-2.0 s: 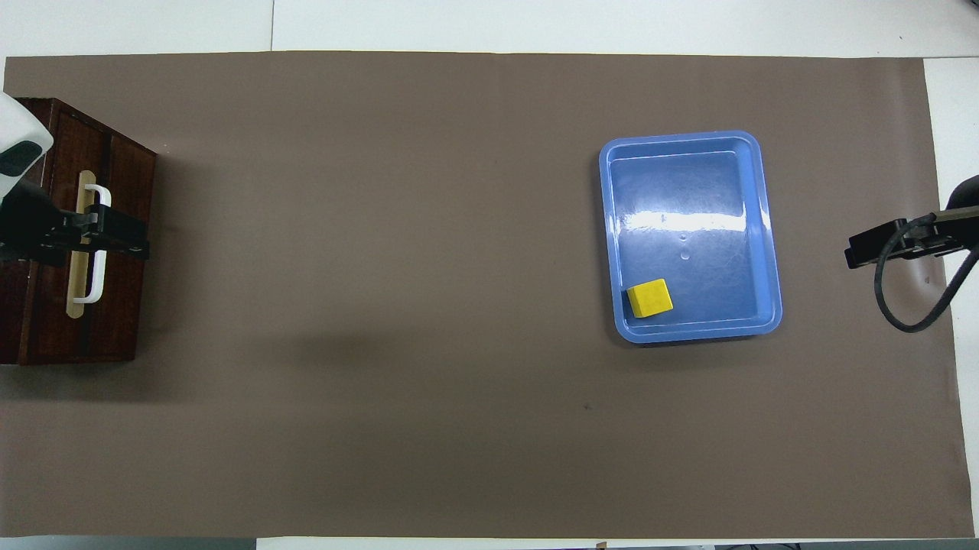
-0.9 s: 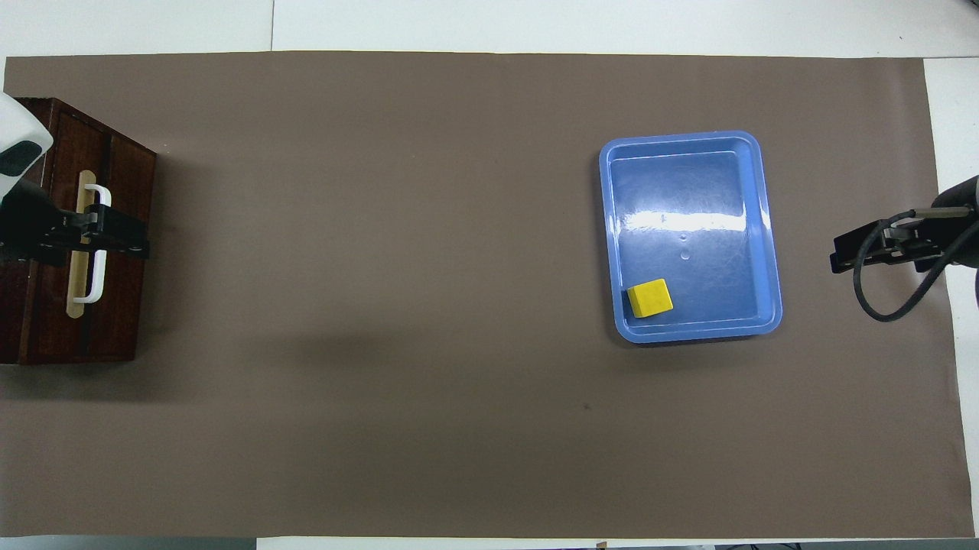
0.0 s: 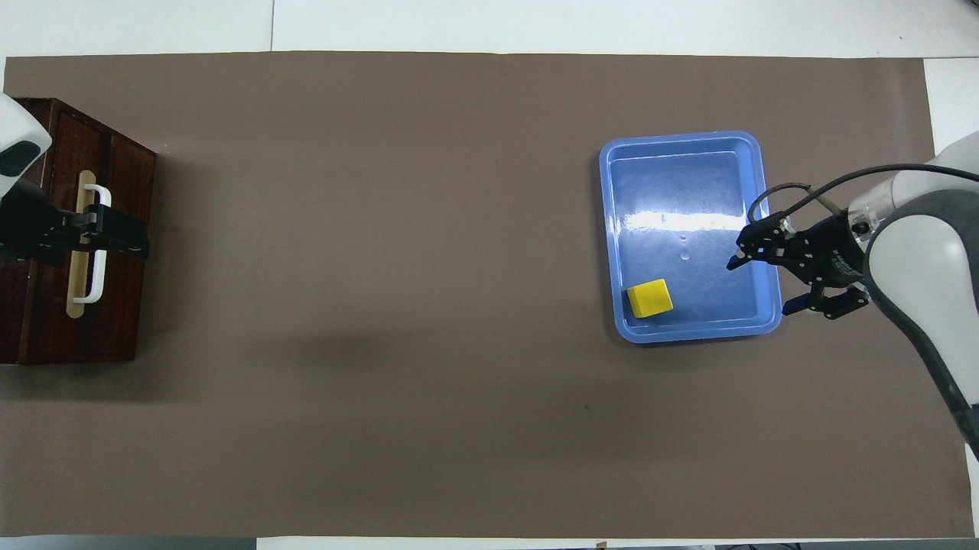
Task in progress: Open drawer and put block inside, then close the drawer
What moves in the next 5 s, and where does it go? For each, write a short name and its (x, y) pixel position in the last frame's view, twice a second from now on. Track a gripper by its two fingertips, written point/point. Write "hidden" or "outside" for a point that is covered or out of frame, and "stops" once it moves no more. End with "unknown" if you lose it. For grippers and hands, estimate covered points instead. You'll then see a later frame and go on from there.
wooden drawer with white handle: (21, 238) (21, 238) (21, 238) (21, 238) (21, 238) (21, 238) (21, 238) (21, 238) (32, 238) (67, 238) (108, 238)
robot's left gripper: (141, 247)/(61, 254) (141, 247)/(61, 254) (140, 246)/(61, 254) (140, 246)/(61, 254) (140, 246)/(61, 253) (115, 214)/(32, 220) (165, 203)/(90, 191) (157, 212)/(85, 197) (174, 221)/(105, 213) (255, 216)/(191, 216) (261, 215)/(196, 217)
robot's right gripper: (764, 303)/(718, 259) (701, 301)/(674, 249) (672, 308)/(649, 257) (669, 310)/(647, 259) (673, 323)/(650, 271) (678, 323)/(655, 273) (677, 326)/(654, 276) (675, 322)/(653, 271) (675, 321)/(653, 270) (669, 317)/(647, 267) (666, 315)/(646, 268)

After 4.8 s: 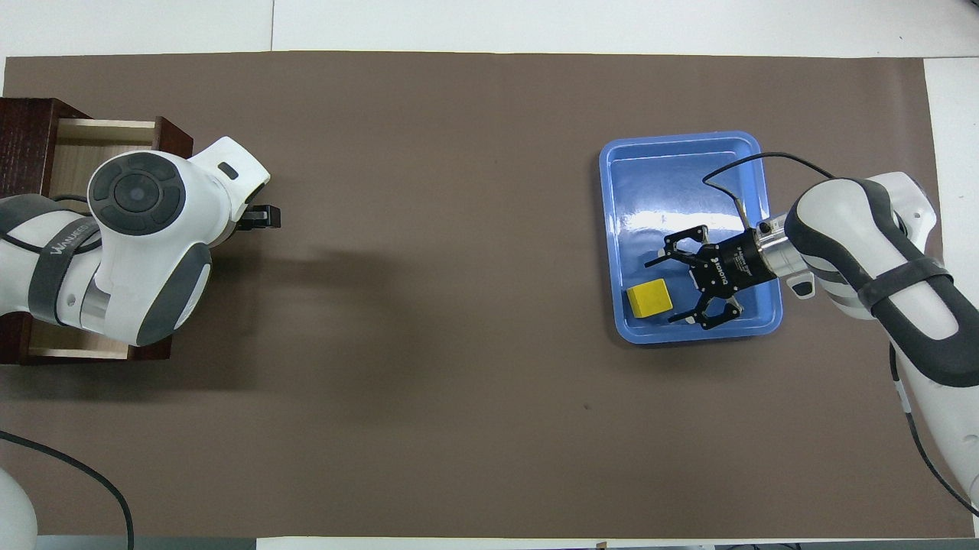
yellow block: (650, 298) (649, 294) (649, 266) (595, 225) (507, 217) (455, 228) (449, 232) (451, 228) (450, 228) (425, 221) (226, 193)
robot's left gripper: (259, 216)/(195, 217) (260, 212)/(196, 216) (261, 189)/(194, 209) (282, 177)/(238, 229) (327, 185)/(312, 251) (401, 193)/(397, 259) (425, 193)/(425, 260) (434, 210)/(434, 252) (432, 211)/(432, 250) (407, 200)/(409, 240) (194, 160)/(194, 204)
robot's right gripper: (668, 317)/(646, 267) (659, 306)/(646, 277) (662, 288)/(650, 257) (614, 239)/(605, 202) (508, 228)/(506, 189) (458, 251)/(455, 211) (457, 251)/(454, 212) (456, 248)/(453, 208) (455, 247)/(452, 207) (470, 253)/(466, 184) (499, 245)/(492, 177)

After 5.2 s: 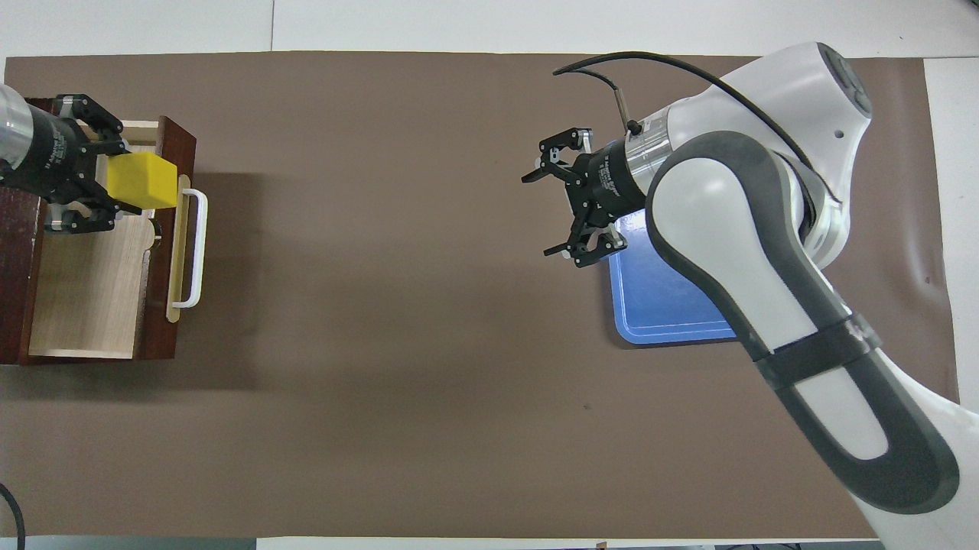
yellow block: (142, 182) (94, 209) (100, 239) (122, 247) (122, 247) (122, 247) hidden hidden hidden hidden hidden
wooden drawer with white handle: (110, 238) (110, 238) (110, 238) (110, 238) (110, 238) (110, 238) (64, 238) (21, 238) stops
robot's left gripper: (133, 162)/(131, 205) (83, 190)/(76, 229) (95, 217)/(88, 254) (115, 223)/(107, 261) (164, 177)/(152, 243) (187, 203)/(176, 264) (123, 197)/(113, 260) (72, 201)/(59, 264) (109, 199)/(79, 261) (146, 235)/(73, 267) (142, 248)/(65, 264)
robot's right gripper: (545, 248)/(526, 182) (688, 250)/(631, 216) (786, 216)/(719, 220) (876, 226)/(798, 235) (914, 252)/(831, 258) (921, 261)/(839, 265) (930, 271)/(847, 275) (940, 273)/(856, 276) (939, 273)/(855, 276) (937, 263)/(853, 266) (937, 263)/(853, 266)

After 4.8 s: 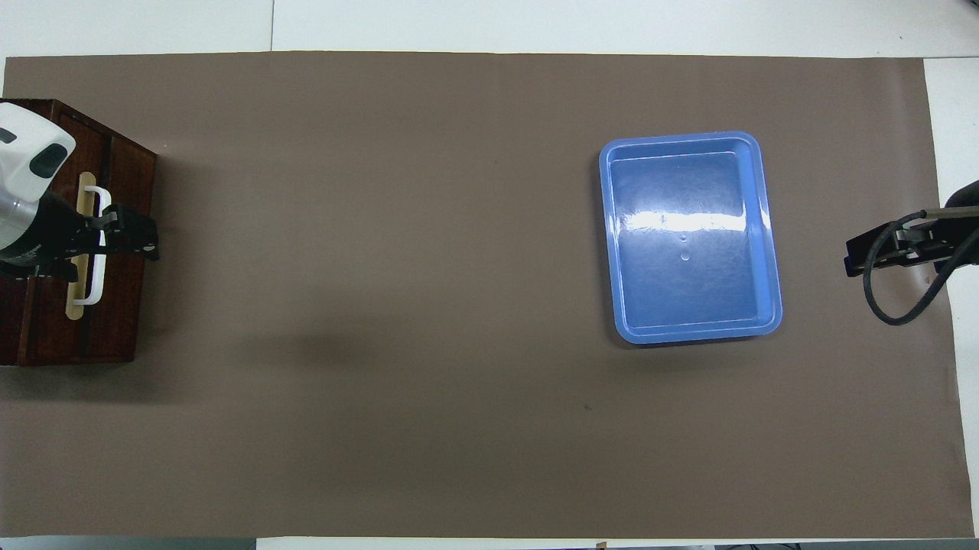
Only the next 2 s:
robot's left gripper: (150, 250)/(75, 270) (142, 248)/(64, 262) (133, 246)/(52, 254) (130, 250)/(48, 256) (125, 246)/(43, 253)

